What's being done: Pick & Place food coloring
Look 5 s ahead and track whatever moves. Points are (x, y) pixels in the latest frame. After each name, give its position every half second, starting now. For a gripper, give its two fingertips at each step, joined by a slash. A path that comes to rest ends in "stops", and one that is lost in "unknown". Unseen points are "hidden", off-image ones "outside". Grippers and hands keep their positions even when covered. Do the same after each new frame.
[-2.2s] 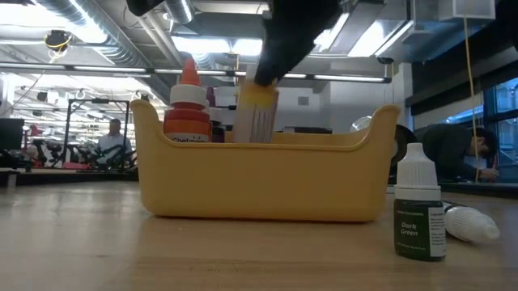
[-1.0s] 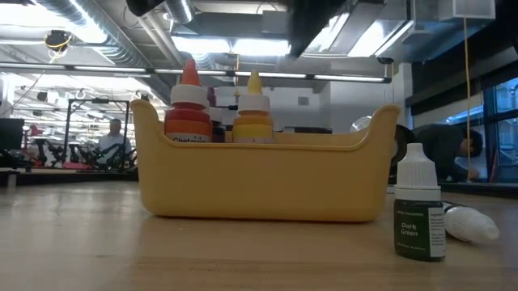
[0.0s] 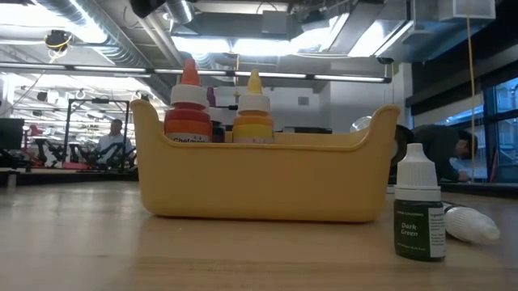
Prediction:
robot's left gripper: outside outside (209, 4)/outside (209, 3)/outside (209, 3)/outside (209, 3)/outside (209, 4)/outside (209, 4)/outside (209, 4)/outside (208, 3)/outside outside
robot's right gripper: outside outside outside outside outside outside outside outside outside outside (343, 62)/(346, 71)

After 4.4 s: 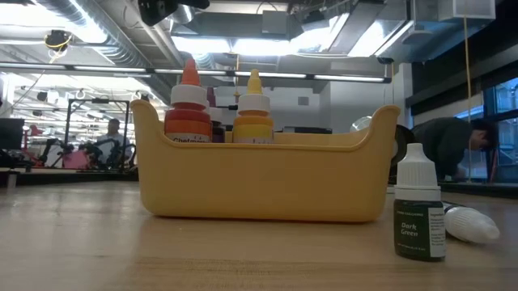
robot's left gripper: (209, 4)/outside outside outside (170, 0)/outside (170, 0)/outside (168, 3)/outside (167, 3)/outside (167, 3)/outside (167, 3)/outside (182, 17)/(183, 9) (212, 55)/(213, 51)
robot's right gripper: outside (354, 53)/(356, 61) (348, 106)/(349, 113) (350, 140)/(350, 144) (349, 155)/(348, 158) (345, 164)/(343, 166) (350, 164)/(346, 166) (350, 164)/(346, 166) (353, 161)/(348, 164) (378, 19)/(371, 36) (378, 67)/(374, 75)

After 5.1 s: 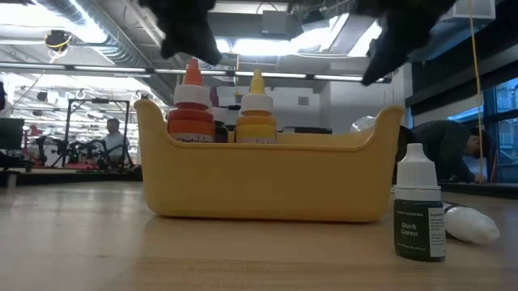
robot's left gripper: (217, 63)/(219, 59) (235, 65)/(235, 63) (231, 80)/(231, 79) (251, 64)/(250, 62) (276, 2)/outside outside outside (280, 7)/outside (279, 10)/outside (268, 24)/outside (249, 27)/outside
robot's right gripper: (368, 77)/(364, 84) (307, 69)/(308, 75) (295, 92)/(296, 98) (329, 80)/(326, 90) (475, 26)/(450, 48) (504, 15)/(476, 40) (491, 30)/(468, 51) outside outside/(512, 51) outside/(456, 54) outside

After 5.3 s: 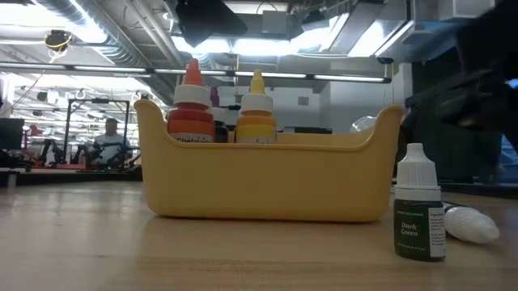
small dark bottle with white cap: hidden hidden hidden hidden hidden hidden hidden hidden (300, 2) (341, 28) (325, 83)
robot's left gripper: (246, 29)/outside (248, 30)/outside outside outside outside outside outside outside outside (339, 23)/(340, 17) (322, 75)/(323, 71)
robot's right gripper: outside outside (437, 22)/(432, 32) outside outside outside outside (333, 28)/(333, 59) (356, 31)/(356, 59) (386, 51)/(384, 75) (392, 47)/(388, 73)

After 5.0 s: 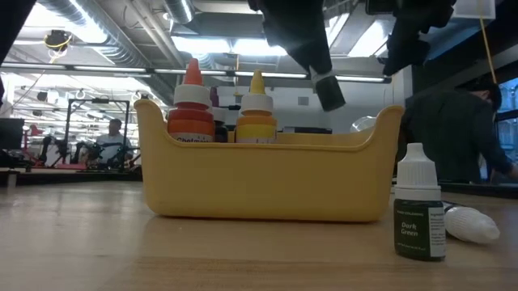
yellow food coloring bottle: (256, 133) (254, 133) (251, 133) (250, 133) (248, 133) stops
robot's left gripper: (322, 75)/(323, 71) (309, 116)/(310, 114) (313, 140)/(314, 140) (315, 157)/(317, 156) (315, 157)/(316, 156) (299, 161)/(300, 161) (306, 166)/(308, 166) (314, 165)/(316, 164) (337, 72)/(340, 66) outside outside
robot's right gripper: (392, 47)/(388, 73) (387, 51)/(385, 75) (386, 53)/(383, 76) (387, 54)/(384, 76) (387, 54)/(384, 76) (388, 54)/(384, 76) (388, 54)/(384, 76) (388, 54)/(384, 76) (395, 53)/(389, 74) outside/(502, 34) outside

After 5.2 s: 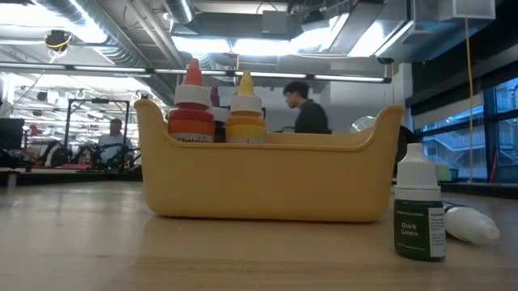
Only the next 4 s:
robot's right gripper: outside outside outside outside outside/(375, 1) outside outside outside outside

